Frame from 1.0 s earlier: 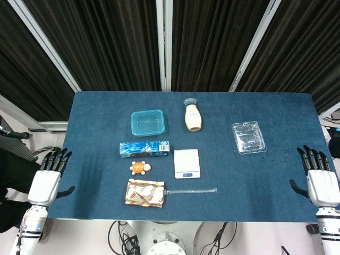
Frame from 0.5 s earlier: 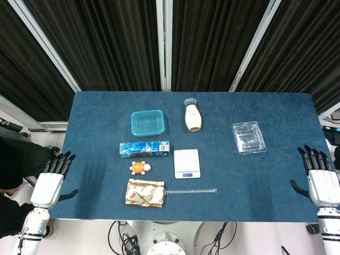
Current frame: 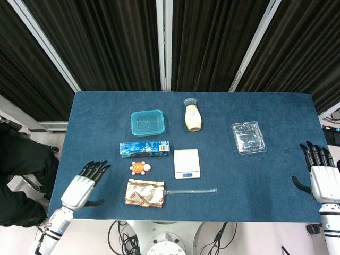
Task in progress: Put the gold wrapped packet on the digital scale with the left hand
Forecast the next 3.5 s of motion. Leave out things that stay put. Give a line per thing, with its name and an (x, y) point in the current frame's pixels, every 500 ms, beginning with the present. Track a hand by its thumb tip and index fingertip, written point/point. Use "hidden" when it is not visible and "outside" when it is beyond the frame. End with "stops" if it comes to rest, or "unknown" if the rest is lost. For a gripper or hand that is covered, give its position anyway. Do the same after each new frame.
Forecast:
gold wrapped packet: (145, 193) (145, 193) (145, 193) (145, 192) (151, 182) (168, 165) (181, 159) (187, 159)
left robot hand: (104, 200)/(110, 166) (134, 214)/(146, 180) (141, 212)/(156, 179) (138, 206)/(152, 179) (146, 194)/(156, 175) (162, 177)/(173, 158) (175, 170)/(186, 152) (183, 169)/(193, 143)
right robot hand: (293, 177)/(300, 145) (292, 177)/(299, 145) (297, 179)/(306, 146) (298, 180)/(306, 147) (301, 180)/(310, 148) (306, 180)/(318, 147) (315, 179)/(329, 147) (314, 179)/(328, 147)

